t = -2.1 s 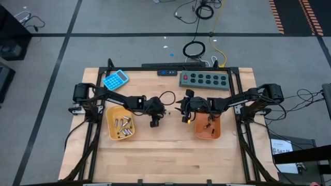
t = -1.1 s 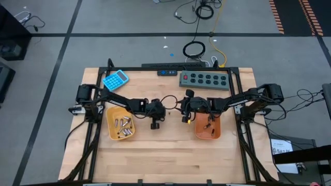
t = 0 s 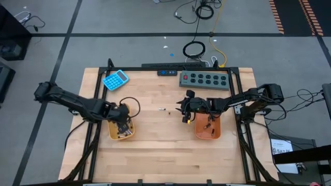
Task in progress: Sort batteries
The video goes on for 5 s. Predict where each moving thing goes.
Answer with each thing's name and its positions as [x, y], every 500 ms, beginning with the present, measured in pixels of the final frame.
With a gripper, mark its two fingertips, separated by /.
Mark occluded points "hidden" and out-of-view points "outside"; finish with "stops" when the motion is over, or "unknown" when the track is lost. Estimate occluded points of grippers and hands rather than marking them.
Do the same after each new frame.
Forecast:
robot's left gripper: [124, 118]/[127, 122] [146, 102]/[148, 108] [160, 104]/[161, 109] [162, 108]/[162, 112] [155, 109]/[155, 110] [127, 127]/[127, 128] [123, 124]/[125, 128] stops
robot's right gripper: [175, 108]/[176, 103] [175, 108]/[176, 103] [175, 108]/[176, 103] [175, 108]/[176, 103] [176, 108]/[176, 103] [172, 111]/[172, 106] [168, 113]/[168, 107] [169, 113]/[169, 109] [167, 110]/[167, 109] [172, 110]/[175, 106] [170, 111]/[171, 109]

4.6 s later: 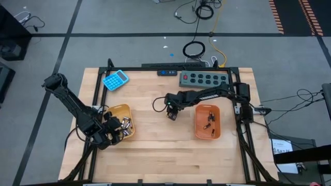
robot's left gripper: [123, 125]/[125, 129] [123, 125]/[124, 129] [123, 124]/[125, 129] [123, 124]/[125, 129] [124, 124]/[125, 129] [128, 129]/[129, 134] [132, 120]/[134, 125] [134, 107]/[136, 111] [132, 109]/[132, 110] [132, 106]/[132, 106] [132, 103]/[132, 103]
robot's right gripper: [171, 111]/[174, 106] [171, 112]/[172, 110] [178, 116]/[177, 109] [178, 113]/[177, 109] [177, 113]/[177, 113] [193, 111]/[193, 111] [207, 120]/[209, 116] [198, 111]/[199, 106] [204, 105]/[204, 102] [209, 98]/[209, 98] [210, 97]/[210, 97]

